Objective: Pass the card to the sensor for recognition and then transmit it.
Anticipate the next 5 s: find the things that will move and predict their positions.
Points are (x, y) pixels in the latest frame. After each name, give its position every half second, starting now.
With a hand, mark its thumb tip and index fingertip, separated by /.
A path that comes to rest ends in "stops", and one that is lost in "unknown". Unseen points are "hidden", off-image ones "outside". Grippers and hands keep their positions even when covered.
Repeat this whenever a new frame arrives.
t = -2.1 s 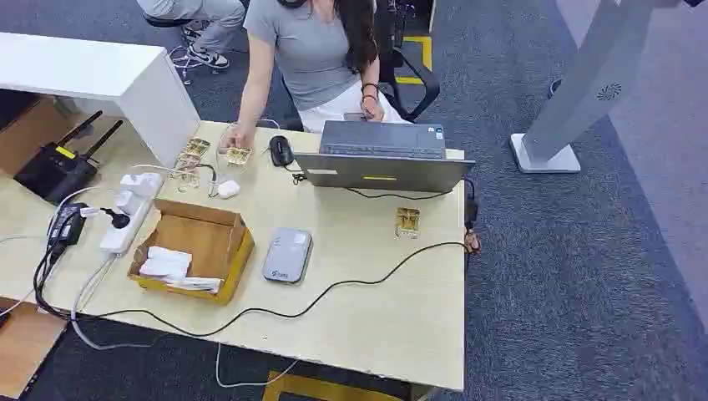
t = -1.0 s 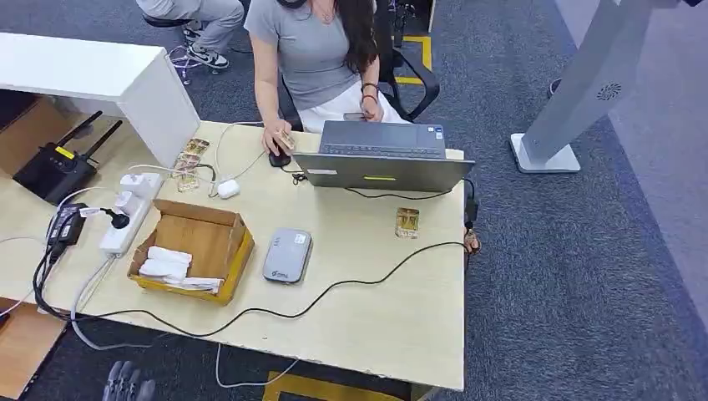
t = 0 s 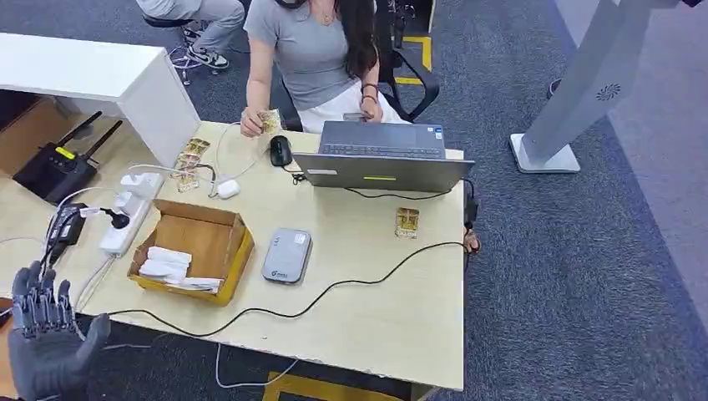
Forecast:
gold printed card: (269, 121) (178, 145) (191, 192) (179, 195) (149, 186) (147, 191) (178, 195) (261, 197) (278, 216) (283, 238) (250, 183)
left robot hand: (104, 317)/(65, 281) (168, 263)/(122, 219) (194, 230)/(140, 176) (176, 217)/(140, 148) (148, 207)/(128, 146) (145, 196)/(144, 183) (174, 200)/(170, 187) (254, 204)/(258, 189) (275, 218)/(278, 205) (282, 237)/(285, 226) (245, 184)/(247, 171)
human hand on the left: (264, 120)/(261, 131) (181, 128)/(175, 136) (197, 172)/(188, 173) (190, 180)/(183, 179) (165, 166)/(156, 165) (169, 175)/(160, 174) (227, 130)/(217, 133) (274, 135)/(261, 165) (269, 135)/(257, 163) (272, 137)/(260, 164) (258, 138)/(248, 160)

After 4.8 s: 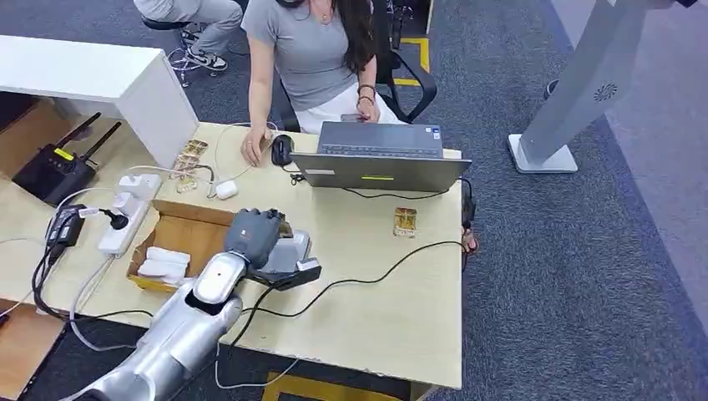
gold printed card: (279, 228) (206, 114) (191, 106) (250, 162) stops
gold printed card: hidden hidden hidden hidden hidden hidden hidden hidden hidden (182, 246) (158, 152)
left robot hand: (278, 228)/(281, 217) (197, 117)/(197, 103) (184, 111)/(179, 87) (220, 150)/(212, 83) (230, 261)/(230, 202) (217, 298)/(223, 234) (195, 302)/(195, 238) (187, 294)/(182, 235) (180, 278)/(177, 245) (174, 246)/(171, 230) (147, 153)/(142, 136)
human hand on the left: (271, 136)/(260, 164) (239, 141)/(230, 155) (191, 102)/(188, 112) (254, 142)/(248, 153) (249, 144)/(242, 156) (250, 144)/(244, 156) (251, 144)/(244, 156) (251, 145)/(244, 157) (251, 145)/(244, 157) (243, 143)/(237, 155) (200, 138)/(199, 160)

